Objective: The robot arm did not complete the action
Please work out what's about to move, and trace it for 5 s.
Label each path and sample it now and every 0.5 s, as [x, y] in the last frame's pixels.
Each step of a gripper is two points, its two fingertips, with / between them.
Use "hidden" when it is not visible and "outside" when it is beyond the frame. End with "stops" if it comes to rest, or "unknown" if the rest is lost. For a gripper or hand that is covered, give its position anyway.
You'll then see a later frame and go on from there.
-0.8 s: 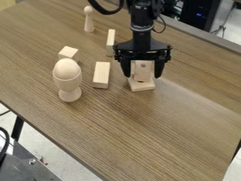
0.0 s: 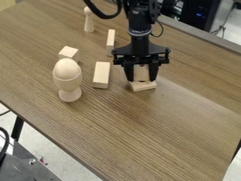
wooden cube with hole: [142, 71] [144, 76] [150, 75] [148, 77] [147, 73] [152, 76] [155, 80] [153, 79] stops
flat wooden square with hole: [142, 80] [144, 82] [149, 82] [149, 84] stops
black robot gripper: [131, 81]/[153, 81] [133, 85]/[154, 86] [137, 83]/[159, 87] [135, 85]/[157, 89] [134, 81]/[157, 85] [138, 84]/[161, 88] [142, 88]/[165, 92] [140, 87]/[163, 91] [139, 86]/[161, 90] [138, 87]/[161, 90] [139, 87]/[163, 90]

